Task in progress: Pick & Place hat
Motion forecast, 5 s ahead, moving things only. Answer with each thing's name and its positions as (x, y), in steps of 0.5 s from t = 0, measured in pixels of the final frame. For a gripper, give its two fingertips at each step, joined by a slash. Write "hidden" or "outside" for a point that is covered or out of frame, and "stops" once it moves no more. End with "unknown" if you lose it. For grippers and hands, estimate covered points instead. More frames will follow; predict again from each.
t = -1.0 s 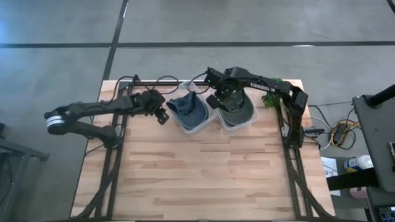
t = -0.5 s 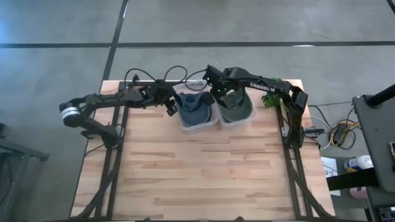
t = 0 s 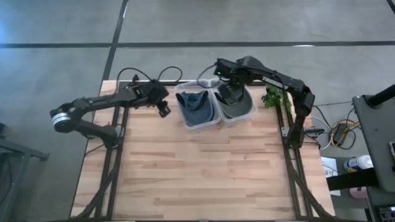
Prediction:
clear plastic bin with blue cap: (197, 105) (196, 105) (191, 105) (189, 104) (188, 104) (186, 102) (183, 99) (183, 96) stops
clear plastic bin with green cap: (233, 100) (231, 101) (226, 103) (224, 102) (224, 102) (221, 100) (217, 97) stops
blue cap: (196, 108) (194, 108) (189, 107) (187, 107) (186, 107) (184, 104) (181, 102) (182, 97) stops
grey-green cap: (235, 102) (233, 103) (228, 107) (226, 105) (225, 105) (222, 103) (218, 101) stops
robot's left gripper: (166, 97)/(169, 102) (167, 104)/(171, 107) (169, 106)/(173, 109) (162, 105)/(165, 109) (165, 129)/(168, 132) (178, 130)/(182, 134) (175, 127)/(178, 131) (172, 120)/(175, 124) (177, 122)/(180, 126) (176, 131)/(178, 136) (169, 128)/(170, 132)
robot's right gripper: (232, 86)/(233, 85) (258, 90)/(259, 89) (249, 103)/(250, 103) (249, 99)/(250, 99) (258, 111)/(259, 111) (242, 125)/(243, 125) (233, 123)/(234, 122) (233, 125)/(234, 124) (228, 121)/(229, 120) (234, 127)/(235, 126) (234, 128)/(235, 127)

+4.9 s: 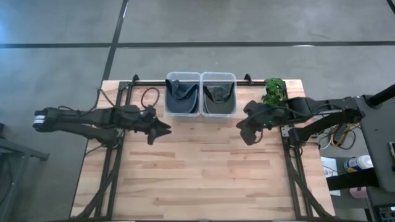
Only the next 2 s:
robot's left gripper: (171, 128)/(172, 132) (171, 135)/(170, 139) (162, 131)/(159, 135) (152, 128)/(149, 133) (159, 130)/(158, 134)
robot's right gripper: (237, 126)/(238, 126) (227, 138)/(227, 137) (251, 132)/(250, 132) (263, 129)/(262, 128) (255, 136)/(255, 135)

